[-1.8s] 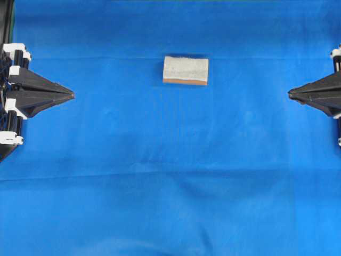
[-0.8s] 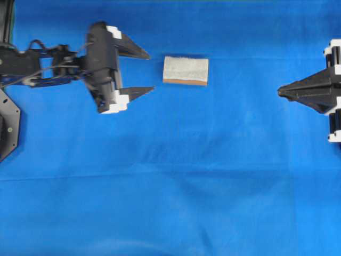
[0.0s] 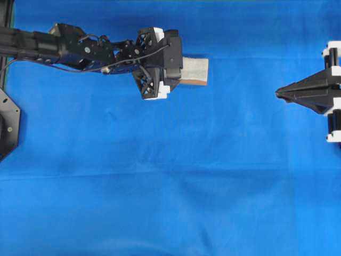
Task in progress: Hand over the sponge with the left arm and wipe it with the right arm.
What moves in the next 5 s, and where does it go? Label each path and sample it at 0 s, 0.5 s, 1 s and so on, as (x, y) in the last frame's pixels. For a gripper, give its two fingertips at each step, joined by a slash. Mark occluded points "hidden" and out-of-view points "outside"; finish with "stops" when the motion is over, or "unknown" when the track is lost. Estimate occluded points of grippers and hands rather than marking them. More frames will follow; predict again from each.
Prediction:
grey and orange sponge: (185, 70) (185, 70) (185, 72) (187, 87) (187, 98) (186, 99) (185, 100) (183, 100) (184, 98) (187, 105) (188, 113)
robot's left gripper: (180, 54)/(181, 88) (177, 56)/(179, 86) (179, 64)/(179, 79) (178, 91)/(179, 108) (177, 91)/(178, 108) (177, 92)/(178, 109) (177, 95)/(177, 110) (176, 93)/(177, 113) (148, 78)/(148, 120) (135, 74)/(134, 117) (134, 74)/(134, 117)
robot's right gripper: (282, 99)/(281, 87) (280, 100)/(279, 88) (280, 100)/(279, 88) (275, 98)/(274, 86) (241, 114)/(240, 79) (200, 120)/(201, 79) (187, 120)/(189, 82) (188, 109)/(189, 92) (195, 108)/(195, 90) (194, 112)/(195, 95) (194, 124)/(195, 110)

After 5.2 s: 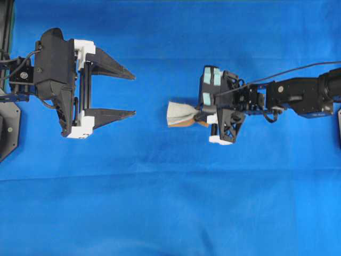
grey and orange sponge: (188, 115) (192, 62) (190, 71) (184, 132) (194, 80) (192, 105) (189, 131) (190, 125) (193, 97) stops
robot's right gripper: (194, 121)/(195, 107) (197, 72)/(202, 59) (196, 88)/(199, 75) (193, 145)/(193, 130) (201, 88)/(205, 75) (203, 81)/(207, 68) (196, 149)/(197, 135) (197, 136)/(199, 122) (199, 103)/(203, 89) (197, 115)/(203, 84) (195, 110)/(200, 77)

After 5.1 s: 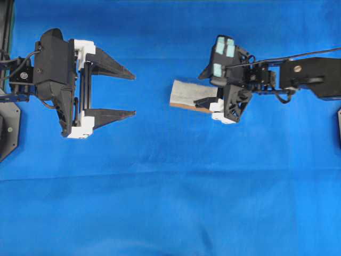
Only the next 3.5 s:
robot's left gripper: (135, 74)/(134, 117) (135, 74)/(134, 117) (135, 74)/(134, 117) (118, 71)/(117, 115) (71, 68)/(68, 114) (47, 81)/(44, 123) stops
robot's right gripper: (194, 108)/(200, 75) (202, 102)/(205, 62) (210, 108)/(212, 65) (228, 105)/(231, 61) (288, 101)/(291, 55) (303, 115)/(304, 75) (302, 118)/(302, 79) (302, 118)/(302, 78)

